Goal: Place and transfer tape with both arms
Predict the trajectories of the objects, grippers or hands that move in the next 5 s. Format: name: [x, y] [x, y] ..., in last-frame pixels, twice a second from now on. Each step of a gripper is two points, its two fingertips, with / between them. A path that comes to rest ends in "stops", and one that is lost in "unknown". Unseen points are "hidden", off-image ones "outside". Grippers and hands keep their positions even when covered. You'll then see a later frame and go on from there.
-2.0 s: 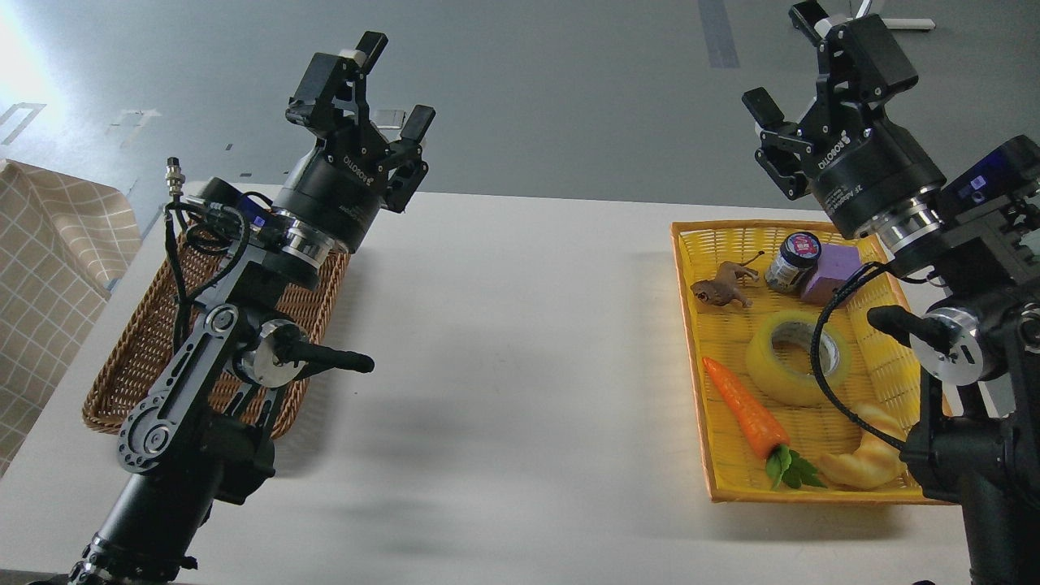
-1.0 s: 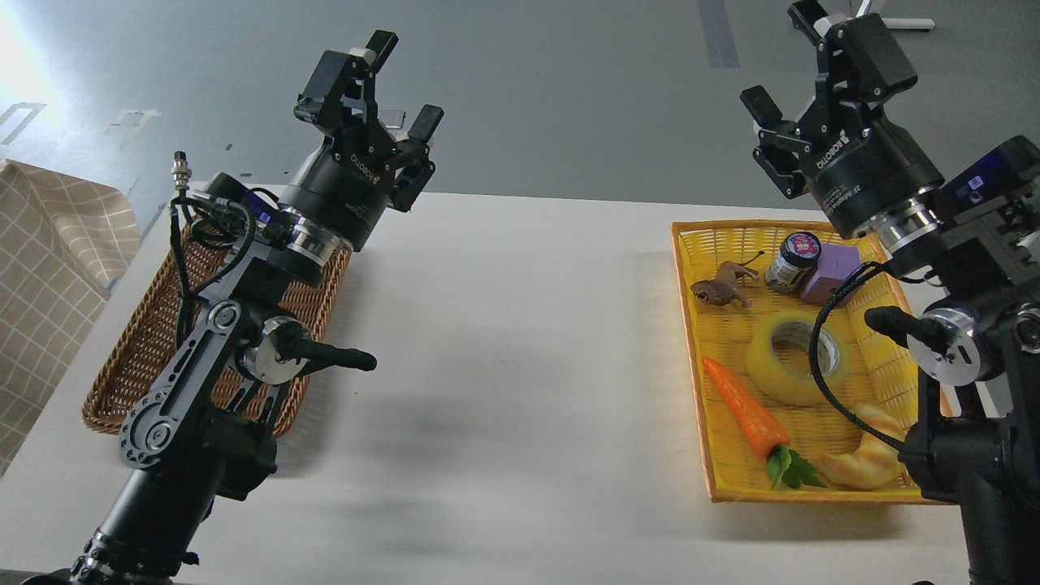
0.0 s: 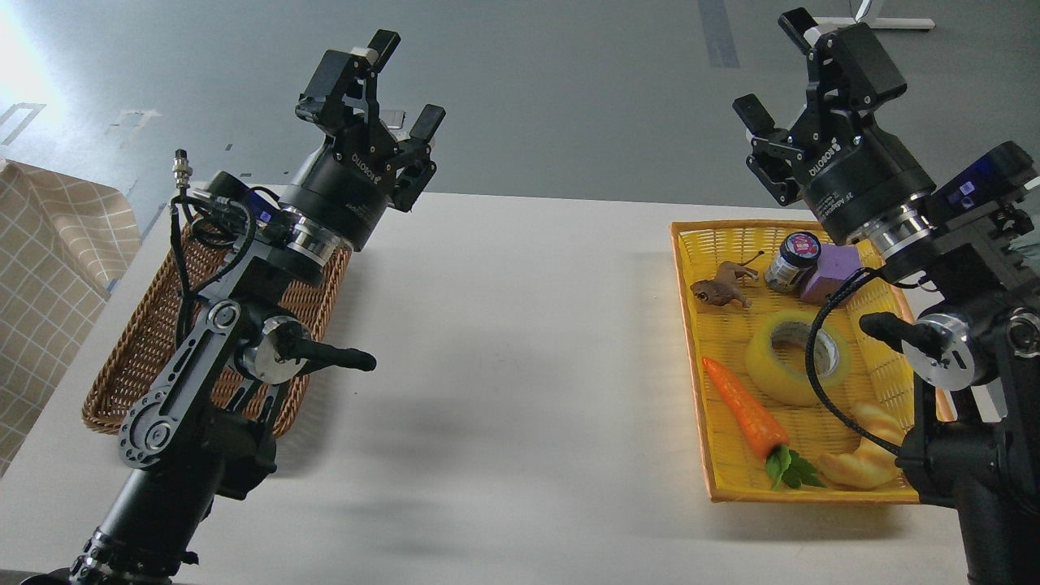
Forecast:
robot's right gripper: [791, 13]/[744, 93] [785, 22]/[739, 101] [785, 23]/[739, 102] [783, 35]/[739, 112] [783, 30]/[739, 108] [783, 30]/[739, 108] [790, 24]/[747, 103] [807, 30]/[777, 106] [784, 85]/[814, 129] [828, 116]/[877, 140] [900, 117]/[951, 145]

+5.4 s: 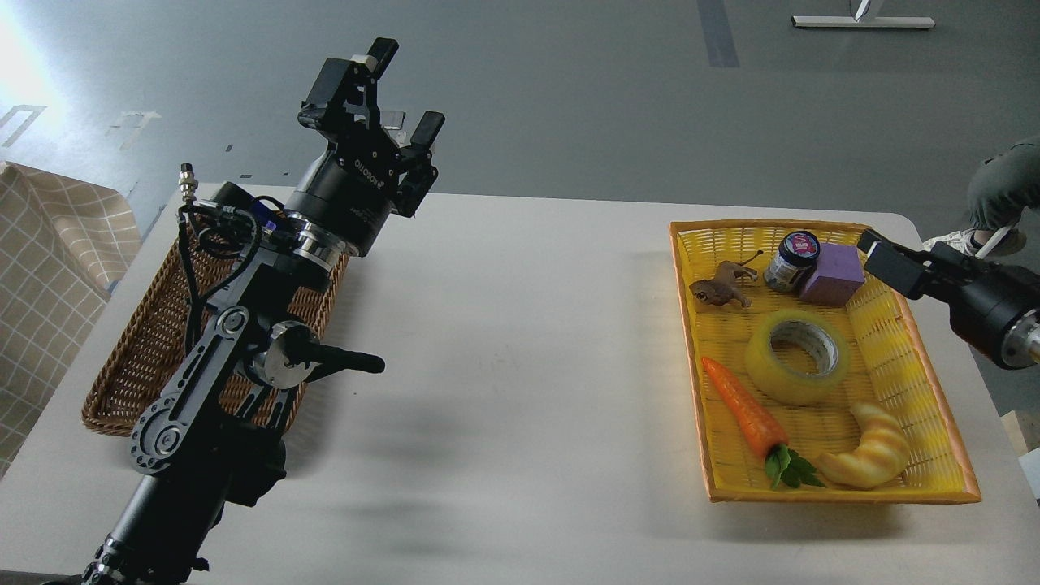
robot's left gripper: [386, 43]/[432, 110] [378, 43]/[424, 110] [383, 46]/[427, 113] [380, 46]/[425, 113] [379, 51]/[423, 117] [378, 54]/[422, 119] [370, 51]/[416, 117] [369, 49]/[414, 115] [369, 51]/[414, 116] [368, 60]/[413, 124] [369, 64]/[413, 128]
robot's right gripper: [864, 234]/[929, 246] [831, 276]/[895, 286] [820, 304]/[883, 308] [810, 328]/[875, 326] [810, 339]/[872, 340] [812, 345]/[860, 346] [800, 350]/[839, 351] [794, 354]/[831, 355] [806, 366]/[830, 367] [819, 368]/[829, 368] [840, 352]/[848, 353]

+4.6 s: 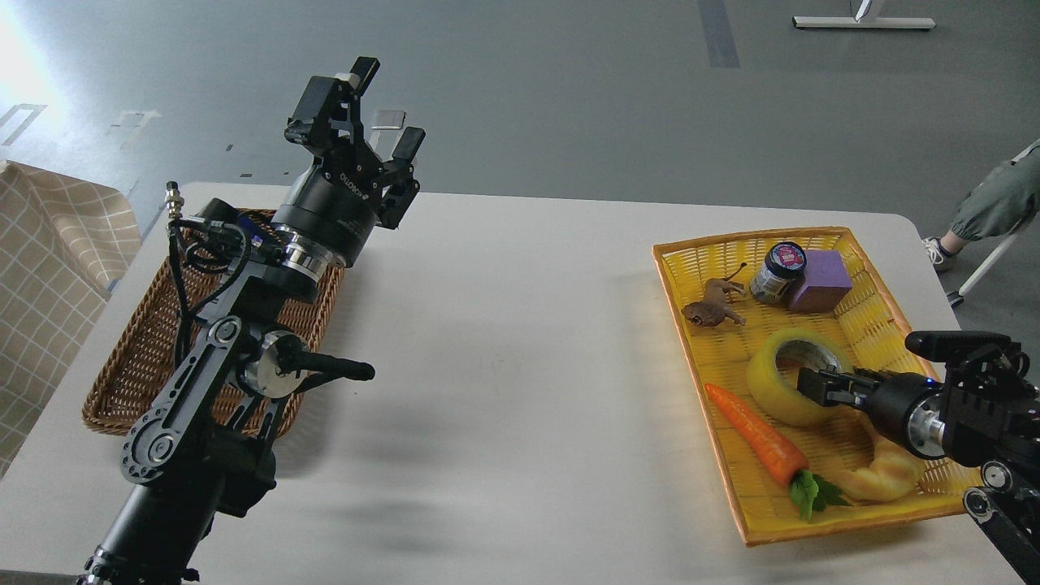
yellow tape roll: [800, 377] [817, 345] [798, 278] [675, 216] [561, 268] [537, 288] [520, 304] [517, 315] [519, 322] [521, 329] [525, 334]
robot's right gripper: [821, 369]/[832, 369] [842, 343]/[850, 343] [820, 266]/[826, 267] [699, 196]/[705, 196] [575, 260]/[578, 259] [552, 278]/[555, 278] [537, 292]/[540, 291] [536, 301]/[538, 300] [533, 309]/[538, 307] [532, 315]/[547, 309] [531, 311]/[573, 296]

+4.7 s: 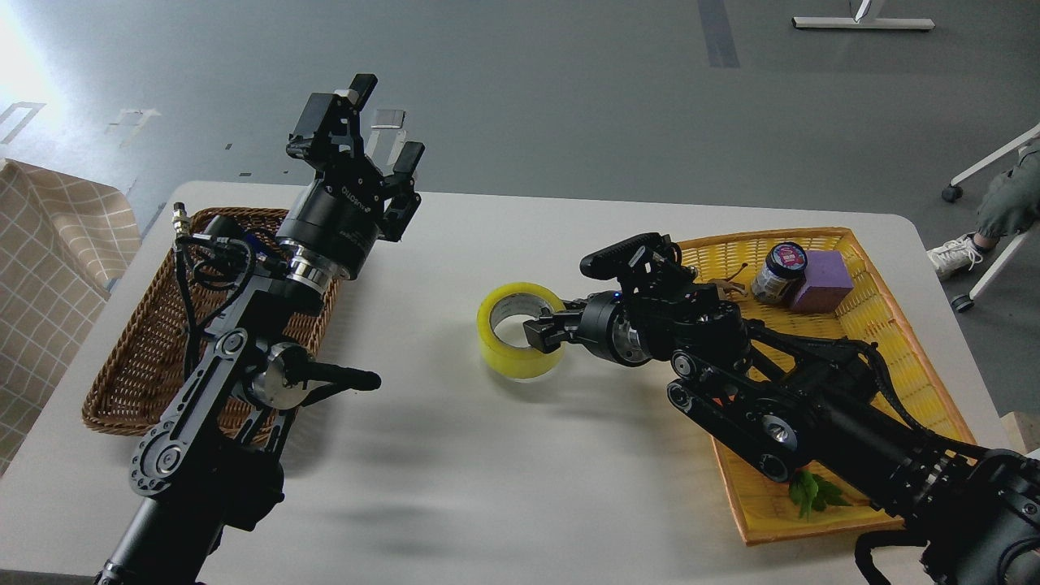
robot's left gripper: [366, 78]/[412, 140] [364, 85]/[410, 146] [365, 86]/[411, 147] [363, 88]/[407, 149] [367, 86]/[411, 148] [353, 76]/[402, 137] [377, 75]/[415, 136] [474, 134]/[450, 177] [558, 249]/[501, 243] [516, 282]/[460, 261] [531, 298]/[476, 277]
robot's right gripper: [531, 321]/[561, 309] [527, 294]/[574, 278] [516, 179]/[579, 173] [583, 123]/[630, 147] [747, 8]/[726, 79] outside/[844, 48] outside/[847, 73] outside/[848, 69] outside/[893, 23] outside/[923, 9] outside/[921, 10]

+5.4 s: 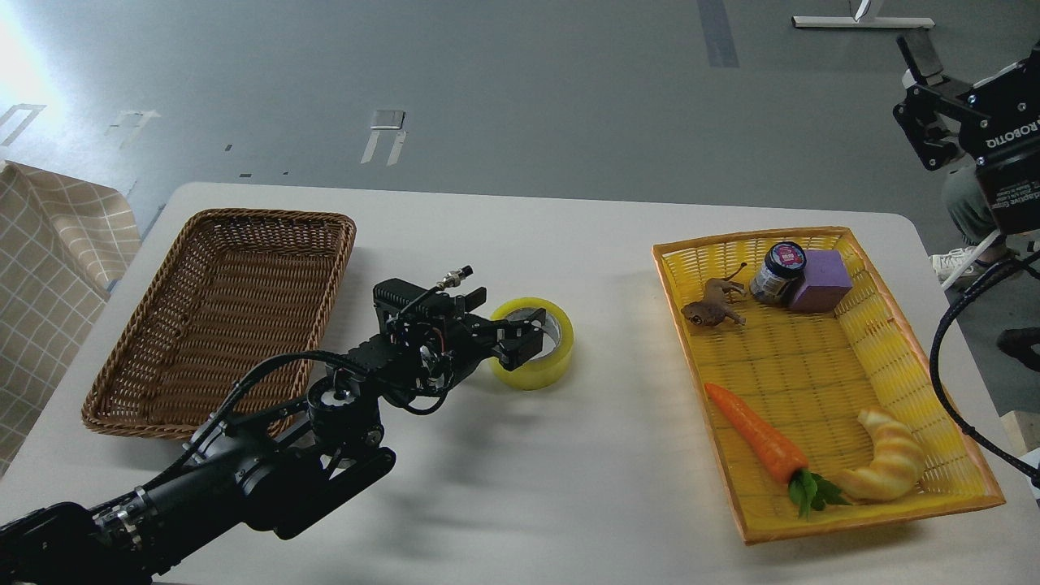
yellow tape roll: [530, 341] [530, 341] [531, 348] [529, 354] [536, 336] [548, 300] [536, 257] [412, 210] [273, 226] [217, 267] [218, 291]
robot's left gripper: [542, 316]/[488, 297] [530, 323]/[488, 308] [525, 342]/[499, 332] [506, 345]/[504, 344] [501, 324]/[501, 324] [529, 284]/[529, 284] [518, 229]/[518, 229] [390, 184]/[390, 184] [247, 207]/[247, 207] [186, 246]/[186, 246] [196, 277]/[196, 277]
robot's right gripper: outside/[917, 25] outside/[914, 43] outside/[919, 53] outside/[919, 68] [1026, 19]/[915, 91] [1025, 28]/[915, 99] [1022, 32]/[912, 102] [1020, 33]/[911, 103] [1016, 39]/[908, 108] [1012, 48]/[906, 116] [1009, 53]/[905, 121]

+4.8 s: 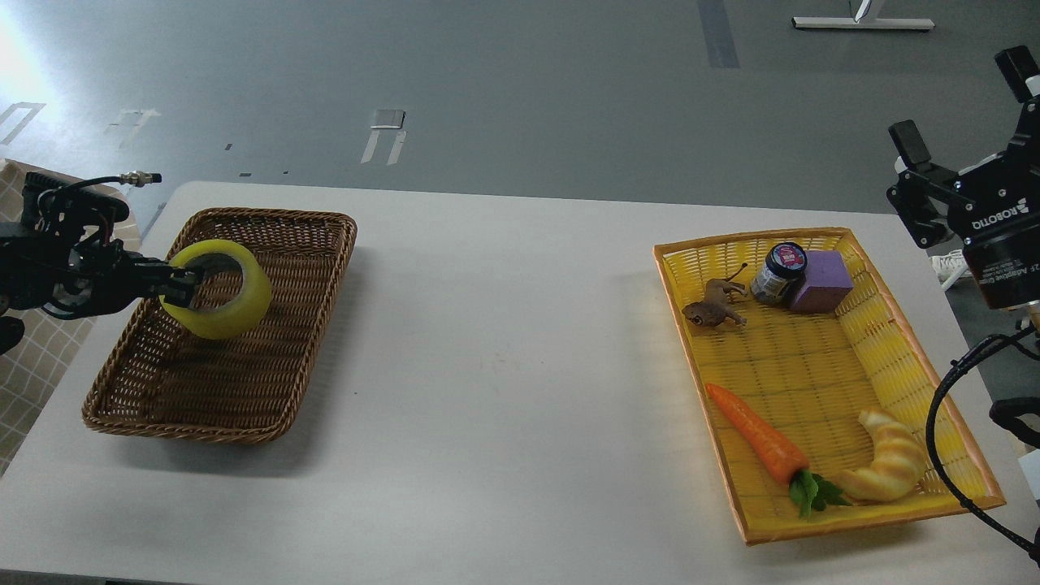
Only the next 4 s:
robot's left gripper: [192, 272]/[192, 272] [202, 284]/[193, 281] [212, 292]/[175, 281] [250, 249]/[194, 242] [345, 109]/[310, 139] outside/[405, 33] outside/[467, 40] [435, 8]/[487, 77] [417, 11]/[470, 80]
robot's right gripper: [1010, 49]/[906, 118] [1007, 59]/[905, 126] [1011, 61]/[907, 128] [1009, 66]/[907, 132] [1005, 69]/[905, 135] [1014, 63]/[913, 130] [1033, 25]/[924, 96] [957, 25]/[862, 98] [846, 6]/[773, 85]

